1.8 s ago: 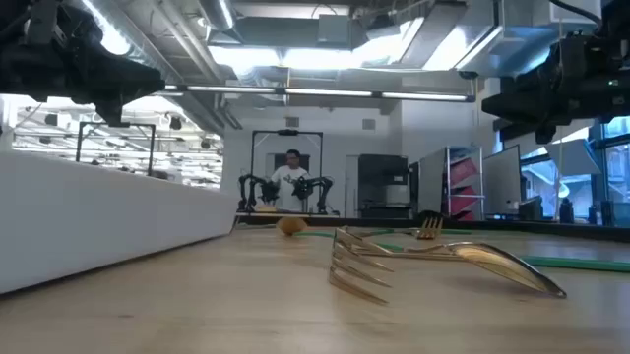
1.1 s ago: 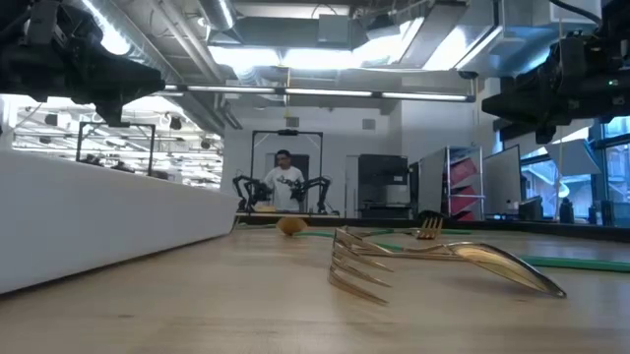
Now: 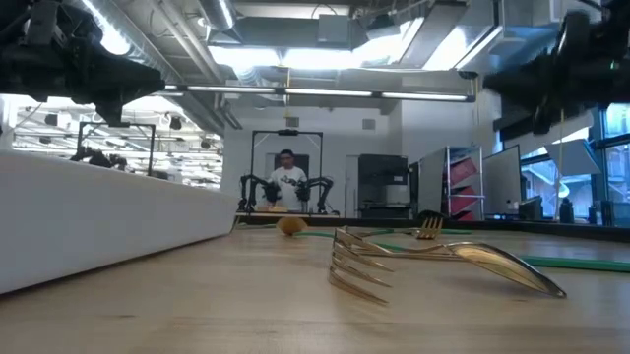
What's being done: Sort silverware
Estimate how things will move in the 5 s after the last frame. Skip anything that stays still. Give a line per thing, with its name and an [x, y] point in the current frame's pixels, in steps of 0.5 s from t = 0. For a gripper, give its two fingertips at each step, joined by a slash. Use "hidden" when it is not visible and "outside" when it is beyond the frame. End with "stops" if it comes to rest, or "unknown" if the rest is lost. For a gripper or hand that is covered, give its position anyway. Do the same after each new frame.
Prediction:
gold spoon with green handle: [435, 256] [435, 256] [435, 256] [435, 256] [435, 256] [435, 256] [435, 256] [435, 256] [453, 230] [470, 205] hidden
robot's left gripper: [165, 86]/[161, 79] [161, 41]/[157, 32] [154, 18]/[151, 9] [157, 25]/[153, 17] [159, 31]/[155, 23] [159, 32]/[156, 25] [159, 33]/[156, 25] [160, 36]/[157, 29] [160, 36]/[157, 29] [160, 36]/[157, 28] [154, 18]/[151, 9]
robot's right gripper: [484, 78]/[483, 83] [482, 8]/[480, 15] outside/[368, 2] [362, 17]/[365, 30] [391, 106]/[402, 129] [383, 199]/[402, 219] [364, 212]/[384, 231] [378, 243]/[396, 253] [391, 261]/[401, 266] [411, 248]/[412, 249] [339, 118]/[341, 119]

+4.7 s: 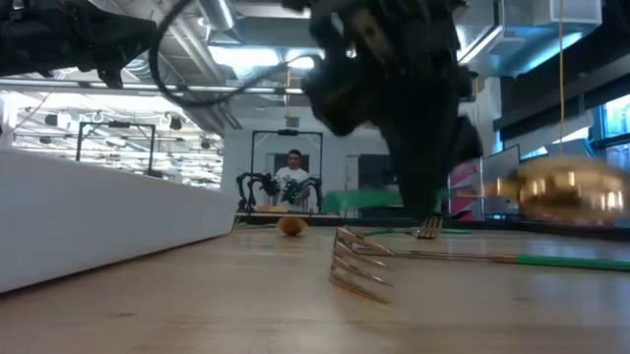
robot's left gripper: [160, 35]/[156, 27] [151, 9]/outside [151, 9]/outside [151, 9]/outside [151, 9]/outside [151, 9]/outside outside [260, 20]/[258, 10] outside [371, 111]/[381, 91] [343, 193]/[359, 177]
robot's right gripper: [417, 208]/[418, 209] [227, 65]/[228, 66] [67, 65]/[69, 67] [56, 150]/[60, 155] [66, 156]/[78, 173] [52, 110]/[61, 128] outside [365, 0]/[368, 8] [464, 32]/[464, 36] [496, 1]/[495, 6] [545, 38]/[544, 42]

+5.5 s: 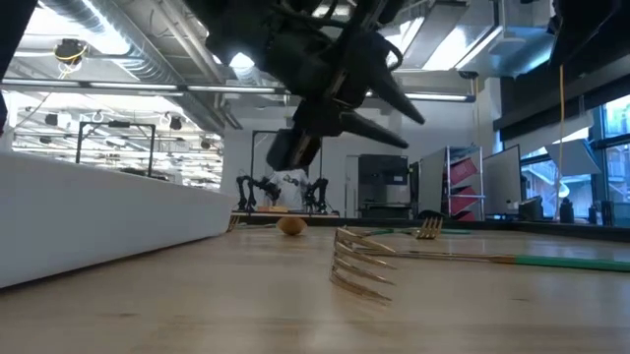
gold fork with green handle: [360, 259] [360, 259] [360, 259] [367, 259] [374, 259] [379, 259] [377, 259] [372, 254] [366, 250] [366, 88] hidden
robot's left gripper: [408, 146]/[421, 126] [385, 162]/[405, 149] [366, 218]/[389, 208] [344, 239]/[367, 232] [354, 259]/[378, 252] [357, 248]/[380, 241] [371, 236]/[395, 227] [379, 274]/[404, 266] [376, 288]/[379, 287] [384, 103]/[385, 102] outside

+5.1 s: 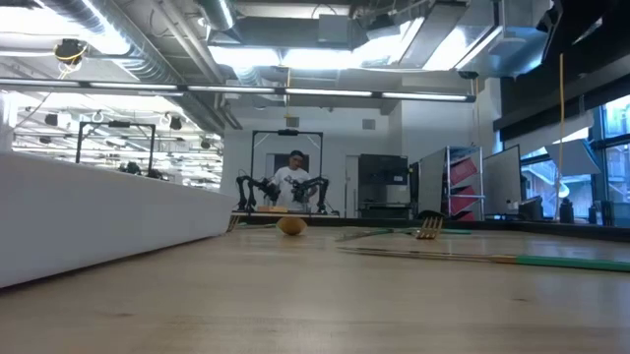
robot's left gripper: outside [15, 73]/[15, 73] outside outside outside outside [24, 102]/[34, 85] [123, 70]/[128, 55] [137, 78]/[142, 63] [146, 83]/[151, 69] [146, 83]/[152, 69]
robot's right gripper: [547, 59]/[545, 63] [532, 51]/[529, 56] [492, 28]/[492, 35] [448, 73]/[451, 78] [426, 146]/[432, 147] [414, 164]/[418, 164] [420, 173]/[420, 173] [418, 182]/[417, 183] [425, 208]/[423, 207] [419, 232]/[418, 231] [414, 222]/[413, 221]

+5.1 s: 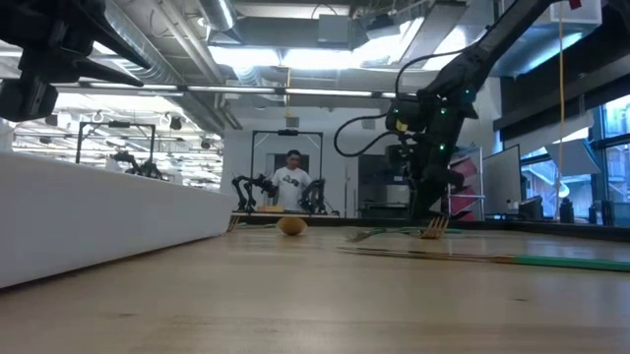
gold knife with green handle: [408, 230] [407, 230] [406, 230] [405, 230] [400, 218] [380, 187] [328, 146] [301, 120] [291, 104] [284, 92] [283, 89]
robot's left gripper: [146, 83]/[152, 69] [146, 83]/[152, 69] [146, 83]/[152, 69] [146, 83]/[152, 69] [166, 94]/[171, 82] [207, 70]/[212, 59] [254, 8]/outside [285, 25]/[287, 23] [276, 55]/[273, 56] [273, 81]/[266, 81] [281, 65]/[275, 63]
robot's right gripper: [412, 221]/[410, 220] [414, 241]/[412, 239] [415, 243]/[413, 242] [416, 245]/[415, 245] [412, 221]/[412, 221] [390, 196]/[389, 197] [341, 156]/[341, 157] [292, 111]/[293, 114] [289, 102]/[290, 106] [287, 90]/[288, 94] [287, 88]/[288, 92]

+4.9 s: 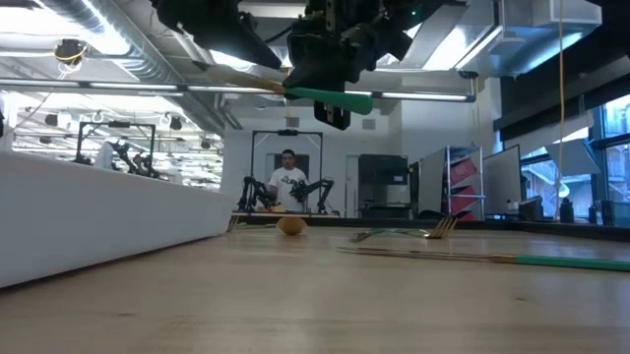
gold knife with green handle: [283, 89] [283, 89] [282, 88] [282, 88] [274, 97] [200, 79] hidden hidden hidden hidden hidden
robot's left gripper: [281, 66]/[276, 64] [276, 80]/[268, 80] [279, 98]/[271, 99] [275, 99]/[274, 99] [271, 102]/[271, 102] [211, 84]/[210, 83] [25, 55]/[26, 53] outside outside outside outside
robot's right gripper: [287, 88]/[288, 92] [287, 87]/[288, 91] [288, 84]/[288, 88] [288, 84]/[288, 88] [281, 79]/[283, 99] [275, 10]/[273, 32] [318, 42]/[318, 52] [330, 61]/[332, 69] stops

